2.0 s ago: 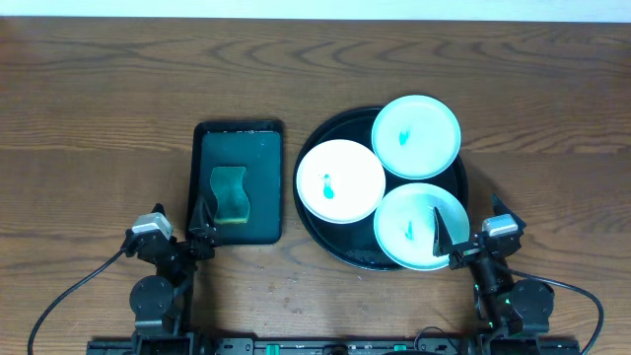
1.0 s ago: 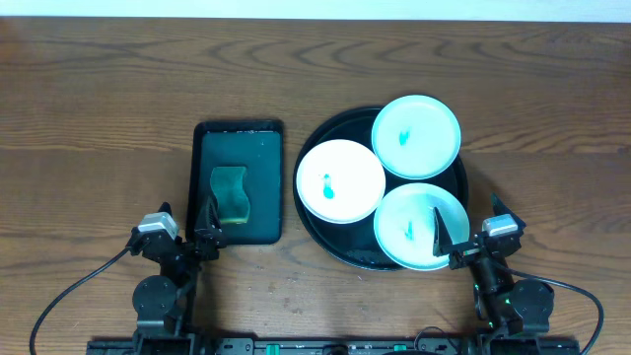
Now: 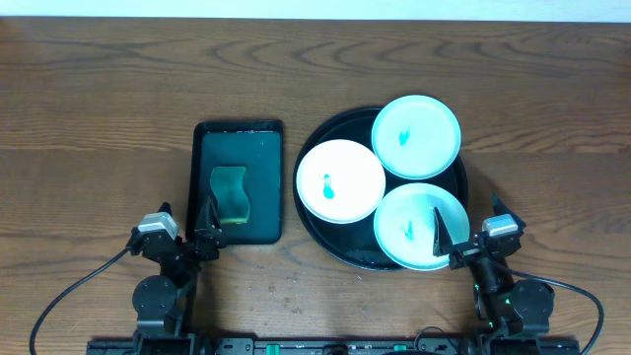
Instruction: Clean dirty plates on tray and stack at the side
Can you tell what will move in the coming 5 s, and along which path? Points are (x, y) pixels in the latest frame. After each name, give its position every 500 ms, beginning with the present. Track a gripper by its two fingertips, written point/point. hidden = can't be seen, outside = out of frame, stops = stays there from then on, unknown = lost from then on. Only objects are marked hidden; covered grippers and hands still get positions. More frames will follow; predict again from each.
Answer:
robot's left gripper: (169, 205)/(208, 199) (171, 201)/(210, 196) (161, 183)/(205, 176) (179, 189)/(221, 178) (194, 199)/(232, 188) (193, 198)/(232, 186) (198, 183)/(229, 175) (221, 194)/(243, 189) (229, 198)/(231, 197) (233, 184)/(235, 184) (232, 192)/(234, 192)
robot's right gripper: (437, 209)/(489, 196) (431, 211)/(482, 196) (436, 198)/(490, 174) (414, 164)/(453, 159) (377, 182)/(400, 177) (376, 187)/(384, 186) (381, 185)/(381, 185) stops

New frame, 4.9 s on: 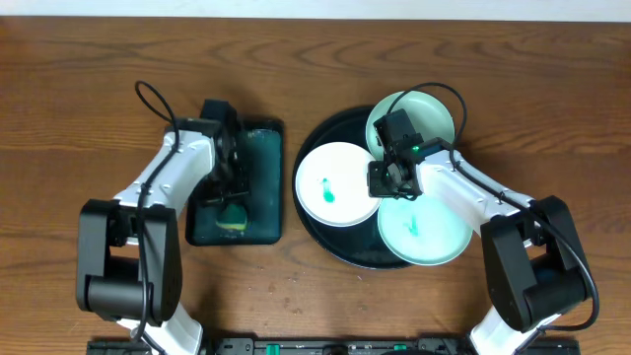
green and yellow sponge: (232, 204) (280, 171) (333, 187) (326, 184) (335, 175) (350, 185) (326, 185) (333, 188) (352, 190) (337, 185) (322, 180)
mint green plate: (410, 132) (410, 132) (410, 132) (412, 134) (420, 140) (420, 139) (419, 140) (420, 141) (422, 142) (419, 140) (416, 138)
robot's left gripper: (232, 201)/(234, 200) (281, 167)/(284, 167) (335, 185)/(337, 185) (309, 184)/(311, 184) (345, 170)/(347, 170) (363, 190)/(365, 190) (310, 189)/(312, 189) (320, 182)/(322, 182) (365, 191)/(367, 191) (368, 187)/(370, 187) (322, 177)/(324, 176)

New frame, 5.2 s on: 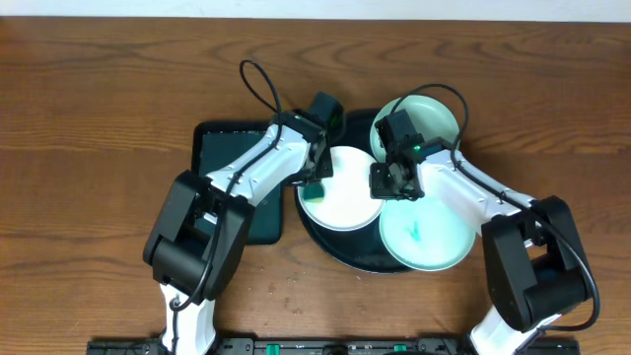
green and yellow sponge: (317, 178) (280, 185) (243, 192) (229, 193) stops
white plate: (341, 188) (339, 189) (338, 189) (311, 159) (251, 128) (230, 130) (238, 115) (239, 112) (239, 112) (238, 111) (309, 106)
robot's left gripper: (304, 174)/(306, 174) (265, 153)/(268, 153) (217, 190)/(226, 187) (195, 176)/(232, 162) (183, 175)/(224, 160) stops
robot's right gripper: (384, 189)/(384, 189) (380, 189)/(380, 189) (379, 189)/(379, 189) (371, 137)/(371, 137) (283, 124)/(283, 124) (273, 116)/(273, 116) (279, 99)/(279, 99) (278, 99)/(278, 99) (273, 102)/(273, 102) (275, 98)/(275, 98) (360, 93)/(360, 93)

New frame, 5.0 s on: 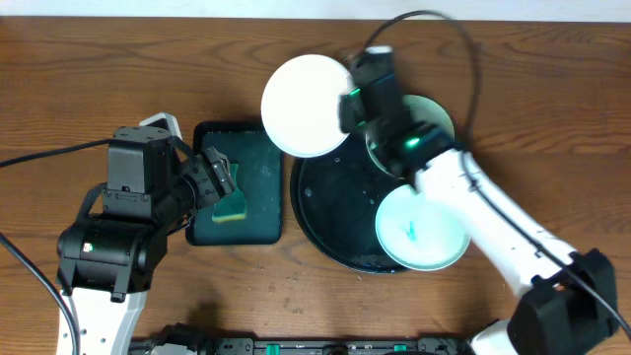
white plate: (309, 106) (498, 114) (515, 170) (512, 176) stops
mint green plate: (423, 227) (423, 227) (423, 227) (423, 227) (423, 227) (395, 215) (366, 204) (349, 198) stops
robot's left gripper: (183, 175)/(224, 160) (183, 175)/(225, 160) (183, 175)/(225, 160) (183, 175)/(225, 160) (183, 175)/(225, 160) (183, 175)/(225, 160) (183, 175)/(225, 160) (183, 175)/(225, 160) (200, 186)/(232, 175) (218, 188)/(230, 185) (211, 194)/(232, 190)
robot's right gripper: (360, 93)/(360, 93) (551, 136)/(551, 136) (555, 199)/(555, 199) (529, 195)/(543, 211) (463, 185)/(486, 193) (460, 224)/(460, 224) (405, 188)/(405, 188) (391, 200)/(400, 202) (412, 174)/(422, 175) (412, 195)/(419, 195) (410, 195)/(417, 195)

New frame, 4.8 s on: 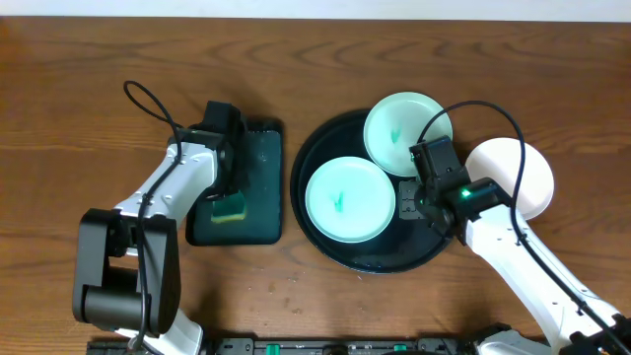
green and yellow sponge: (229, 193) (229, 195) (226, 187) (224, 179) (294, 172) (314, 180) (335, 188) (354, 200) (353, 209) (333, 202) (340, 200)
robot's left gripper: (222, 188)/(224, 187) (214, 192)/(232, 188) (218, 194)/(220, 193) (216, 174)/(218, 173) (298, 170)/(300, 170) (350, 199)/(352, 199) (309, 188)/(311, 189) (370, 199)/(372, 199) (348, 210)/(350, 211) (306, 192)/(308, 192) (354, 188)/(356, 189)
robot's right gripper: (410, 197)/(417, 197) (409, 195)/(417, 195) (410, 189)/(415, 188) (385, 200)/(392, 199) (390, 198)/(390, 198) (390, 199)/(390, 199) stops

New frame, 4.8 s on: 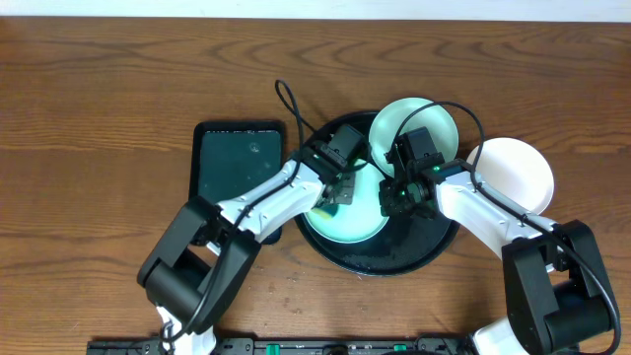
green and yellow sponge: (332, 195) (352, 208) (361, 215) (327, 200) (294, 184) (251, 173) (239, 182) (227, 192) (222, 195) stops
mint green plate: (347, 200) (348, 203) (348, 205) (347, 206) (345, 206) (335, 195) (311, 168) (287, 141) (272, 128) (262, 123) (253, 119)
robot's left gripper: (334, 187)/(336, 188) (373, 199)/(375, 199) (366, 222)/(368, 223) (320, 209)/(322, 209) (288, 183)/(290, 183) (222, 173)/(225, 172) (202, 185)/(230, 178) (173, 178)/(216, 165) stops
robot's right gripper: (388, 203)/(388, 203) (389, 203)/(389, 203) (389, 203)/(389, 203) (389, 203)/(389, 203) (387, 204)/(387, 204) (387, 204)/(387, 204) (388, 203)/(388, 203) (356, 133)/(356, 133) (291, 133)/(291, 133) (278, 123)/(278, 123) (286, 114)/(286, 114)

